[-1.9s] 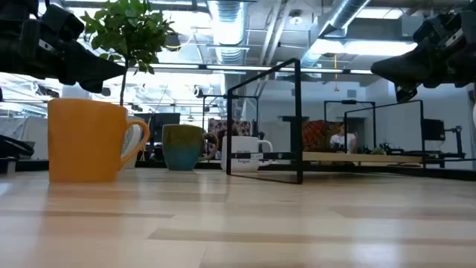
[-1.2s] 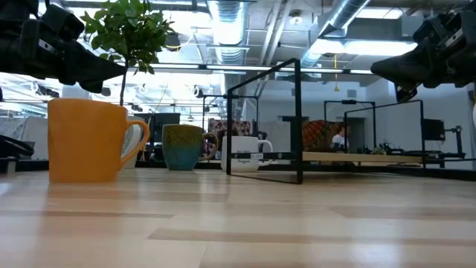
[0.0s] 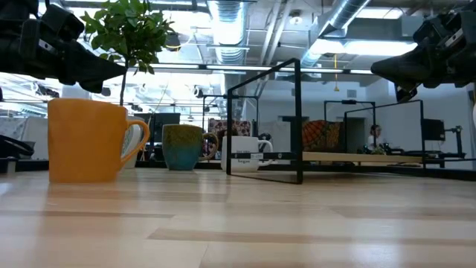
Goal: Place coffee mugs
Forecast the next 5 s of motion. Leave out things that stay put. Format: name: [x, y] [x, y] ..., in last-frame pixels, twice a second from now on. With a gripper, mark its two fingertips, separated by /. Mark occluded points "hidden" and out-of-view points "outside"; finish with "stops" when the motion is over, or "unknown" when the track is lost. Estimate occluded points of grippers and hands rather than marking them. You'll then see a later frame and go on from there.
pale yellow mug: [475, 116] [475, 116] [475, 116] [475, 116] [475, 116] [475, 116] [475, 116] [475, 116] [475, 116] [475, 116] [458, 103]
robot's right gripper: [372, 71]/[370, 74] [372, 71]/[370, 74] [372, 71]/[370, 74] [374, 30]/[372, 34] [371, 8]/[369, 13] [449, 17]/[449, 35] outside outside outside outside outside

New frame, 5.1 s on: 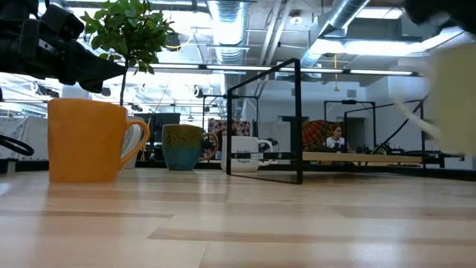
pale yellow mug: [454, 100] [370, 79] [353, 97] [343, 122] [339, 132] stops
robot's right gripper: [472, 65]/[473, 65] [391, 60]/[393, 60] [367, 80]/[369, 80] [355, 112]/[356, 112] [350, 110]/[358, 109] [346, 110]/[356, 109] [329, 82]/[337, 83] [308, 73]/[314, 73] [314, 103]/[314, 103] [319, 119]/[319, 119] [326, 120]/[326, 120]

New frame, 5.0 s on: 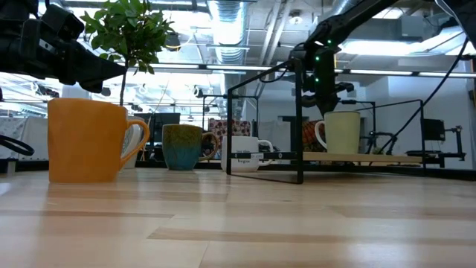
robot's left gripper: [123, 69]/[123, 69] [123, 69]/[123, 69] [123, 69]/[123, 69] [123, 69]/[123, 69] [123, 69]/[123, 69] [123, 69]/[123, 69] [123, 69]/[123, 69] [123, 68]/[123, 68] [127, 44]/[124, 37] [125, 11]/outside [92, 98]/[92, 98]
robot's right gripper: [326, 120]/[326, 120] [331, 120]/[331, 120] [323, 93]/[323, 92] [305, 58]/[306, 58] [317, 48]/[318, 50] [295, 50]/[296, 52] [308, 27]/[308, 29] [336, 37]/[336, 39] [340, 27]/[340, 29] stops

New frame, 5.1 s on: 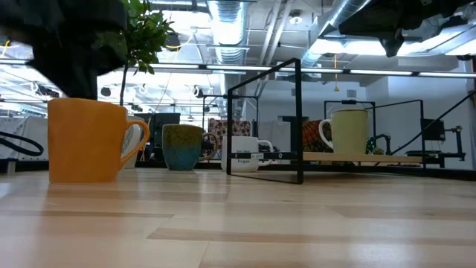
orange mug: [92, 140] [89, 140] [120, 139] [144, 139] [202, 138] [280, 138] [362, 140] [387, 141] stops
robot's left gripper: [93, 115]/[93, 115] [107, 141]/[107, 141] [143, 116]/[143, 116] [169, 125]/[169, 125] [229, 124]/[229, 124] [316, 115]/[316, 115] [407, 108]/[407, 108] [392, 88]/[392, 88] [228, 4]/[228, 4] outside outside
robot's right gripper: [340, 30]/[340, 32] [340, 30]/[340, 32] [340, 31]/[340, 33] [340, 30]/[340, 33] [340, 31]/[340, 33] [340, 31]/[340, 33] [340, 32]/[340, 34] [341, 34]/[341, 36] [341, 34]/[341, 36] [345, 19]/[344, 29] [360, 60]/[359, 74]

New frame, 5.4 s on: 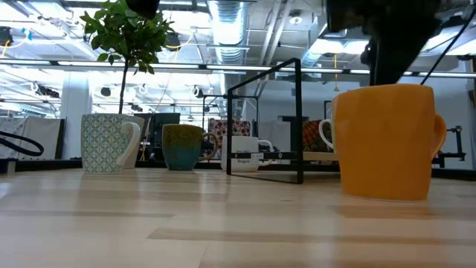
orange mug: [386, 141] [389, 139] [397, 124] [384, 109] [381, 119] [380, 130] [381, 133] stops
robot's right gripper: [380, 107]/[375, 113] [387, 139]/[383, 139] [399, 104]/[399, 104] [384, 90]/[385, 90] [387, 110]/[389, 110] [389, 122]/[391, 122] [389, 123]/[397, 121] [390, 121]/[397, 118] [381, 99]/[389, 97] [347, 67]/[353, 69] [331, 38]/[333, 46]

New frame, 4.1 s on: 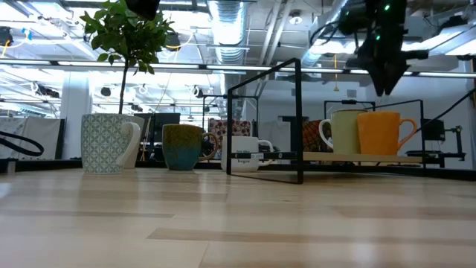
robot's right gripper: [380, 93]/[388, 92] [340, 62]/[344, 66] [333, 33]/[334, 41] outside/[384, 7] outside outside outside outside outside outside [385, 63]/[385, 64]

